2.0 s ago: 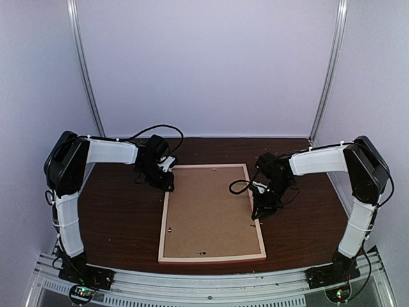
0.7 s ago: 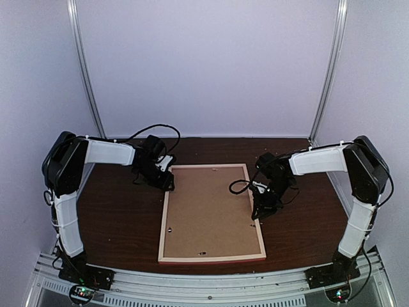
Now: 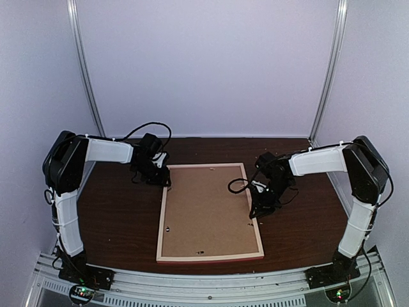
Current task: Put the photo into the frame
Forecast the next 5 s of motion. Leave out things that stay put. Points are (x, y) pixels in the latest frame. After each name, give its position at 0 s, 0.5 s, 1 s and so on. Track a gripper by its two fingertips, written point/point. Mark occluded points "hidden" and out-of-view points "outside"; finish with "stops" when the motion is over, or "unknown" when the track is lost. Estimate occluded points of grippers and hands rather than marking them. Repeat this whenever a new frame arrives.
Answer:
robot's left gripper: (161, 184)/(170, 185) (159, 185)/(168, 187) (156, 191)/(165, 192) (158, 192)/(169, 194) (158, 192)/(169, 193) (158, 189)/(168, 189) (159, 187)/(167, 188) stops

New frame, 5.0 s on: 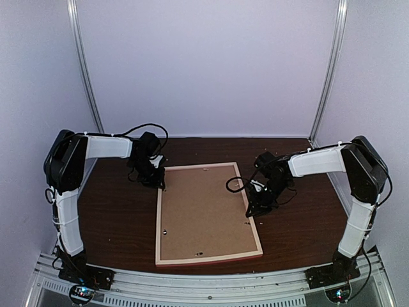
wooden picture frame: (204, 212) (203, 211) (198, 208) (196, 202) (201, 201) (208, 201) stops
robot's left gripper: (159, 189)/(165, 189) (157, 190)/(168, 191) (150, 195)/(165, 196) (145, 202)/(162, 203) (147, 206)/(164, 208) (153, 211)/(169, 215) (160, 213)/(175, 216) (163, 213)/(174, 217) (164, 215)/(172, 218) stops
robot's right gripper: (248, 219)/(252, 219) (247, 218)/(250, 219) (242, 214)/(246, 215) (238, 208)/(241, 209) (245, 206)/(248, 207) (254, 208)/(257, 208) stops

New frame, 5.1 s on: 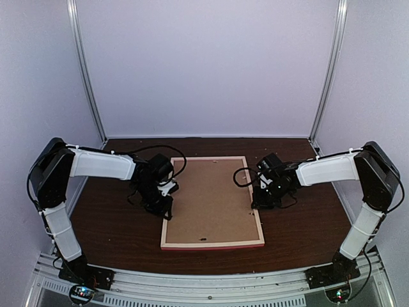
robot's left gripper: (164, 217)/(169, 219) (162, 214)/(173, 218) (159, 207)/(172, 211) (158, 209)/(170, 213) (158, 213)/(171, 217) (161, 216)/(173, 220) (164, 214)/(177, 218) (164, 213)/(175, 216) (165, 210)/(176, 212) (165, 209)/(173, 211) (165, 210)/(172, 212)

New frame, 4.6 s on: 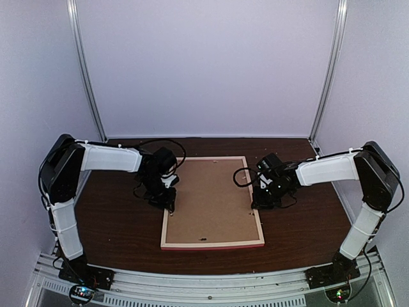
robot's left gripper: (165, 209)/(173, 211) (165, 210)/(172, 212) (164, 211)/(171, 213) (164, 211)/(171, 213) (163, 215)/(172, 217) (160, 218)/(171, 221) (162, 213)/(172, 215) stops

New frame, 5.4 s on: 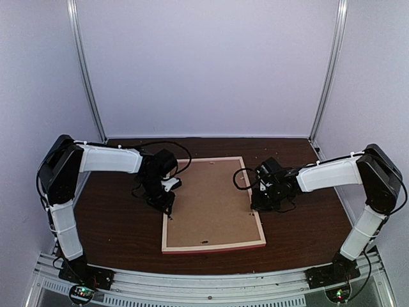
robot's left gripper: (163, 213)/(170, 216) (163, 214)/(170, 218) (163, 214)/(170, 218) (162, 214)/(171, 220) (164, 216)/(170, 218) (167, 206)/(176, 206) (165, 197)/(179, 199) (156, 201)/(174, 204) (156, 207)/(174, 211) (159, 208)/(172, 213) (161, 210)/(171, 215)

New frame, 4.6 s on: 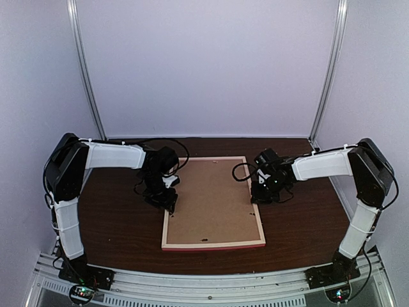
wooden picture frame: (212, 201) (210, 201) (210, 201) (211, 201) (216, 200) (213, 210) (213, 211) (204, 209) (199, 207) (207, 211) (212, 211)
robot's left gripper: (159, 209)/(172, 213) (162, 211)/(171, 215) (163, 211)/(171, 215) (159, 205)/(177, 210) (157, 181)/(175, 185) (166, 169)/(180, 178) (171, 172)/(178, 177) (159, 178)/(164, 179) (143, 190)/(150, 188) (149, 201)/(158, 200) (150, 218)/(163, 220)
robot's right gripper: (252, 201)/(255, 202) (251, 201)/(255, 202) (251, 201)/(255, 202) (252, 201)/(256, 201) (257, 194)/(260, 194) (250, 194)/(254, 193) (247, 190)/(254, 189) (257, 182)/(268, 182) (258, 199)/(274, 200) (259, 206)/(273, 207) (258, 190)/(269, 191)

